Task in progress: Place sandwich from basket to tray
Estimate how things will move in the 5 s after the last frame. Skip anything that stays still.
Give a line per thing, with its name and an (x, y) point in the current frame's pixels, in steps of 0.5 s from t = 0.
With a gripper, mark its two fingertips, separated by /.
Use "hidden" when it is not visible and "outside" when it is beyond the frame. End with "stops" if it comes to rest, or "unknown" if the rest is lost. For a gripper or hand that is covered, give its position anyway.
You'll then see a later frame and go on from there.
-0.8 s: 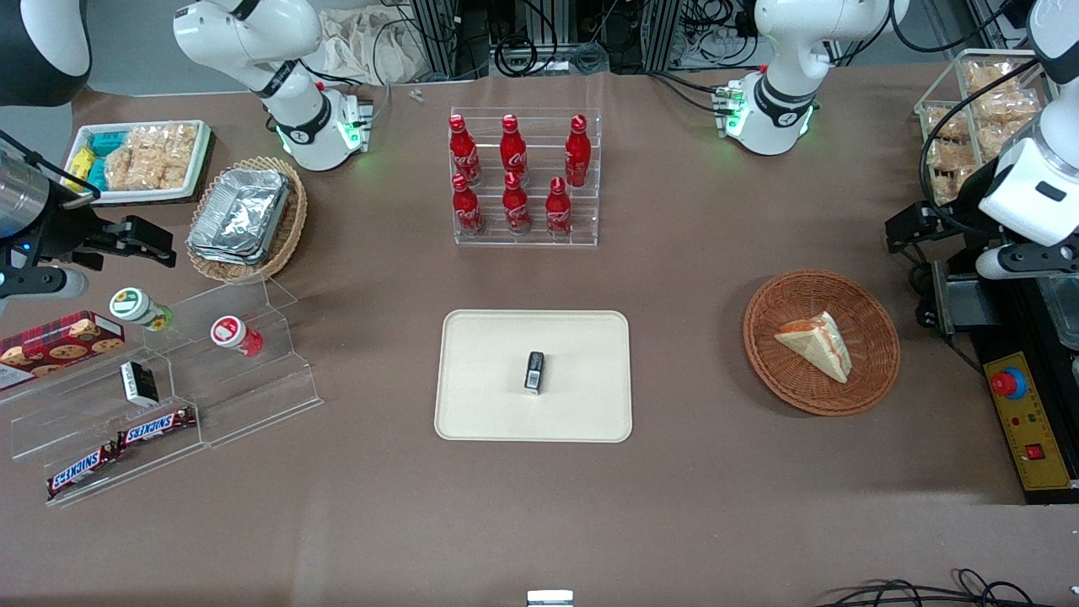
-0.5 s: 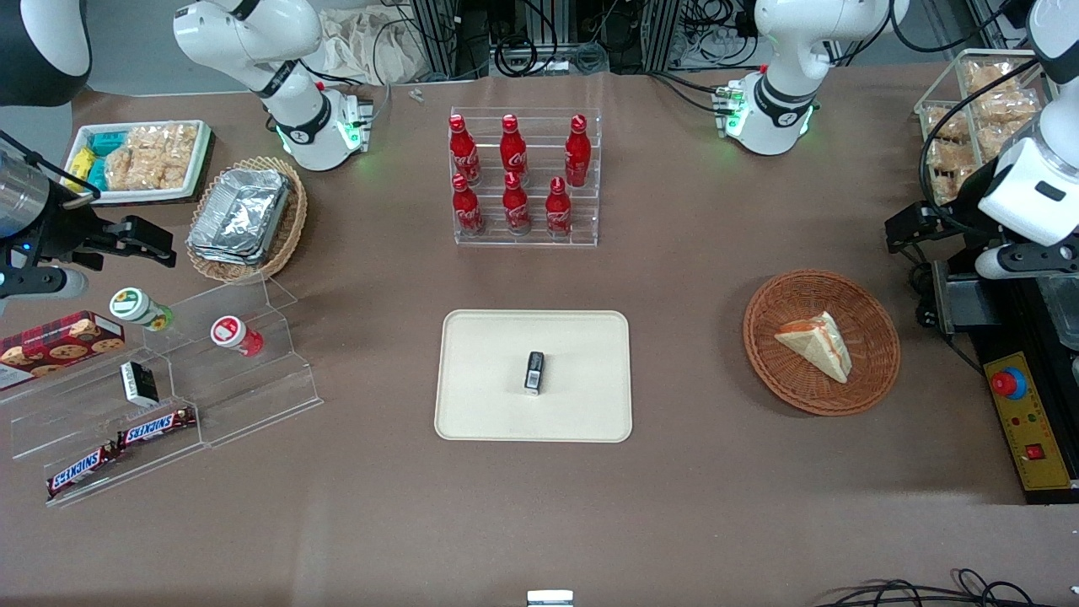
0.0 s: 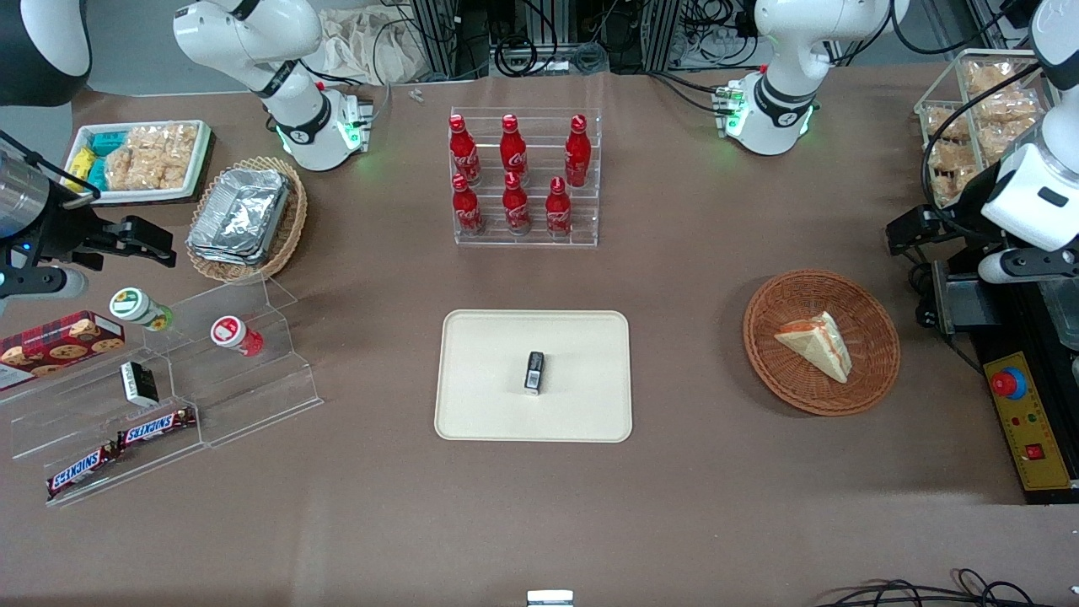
triangular sandwich: (818, 346) (818, 346) (818, 346) (818, 346) (823, 345) (839, 341) (776, 343) (664, 361) (614, 379) stops
gripper: (894, 260)/(963, 254) (888, 276)/(947, 256) (851, 326)/(892, 295) (814, 364)/(843, 329) (806, 352)/(822, 332) (836, 340)/(849, 326) (763, 325)/(774, 321) (654, 344)/(665, 344) (605, 367)/(615, 368) (595, 383)/(633, 385) (648, 370)/(702, 366)

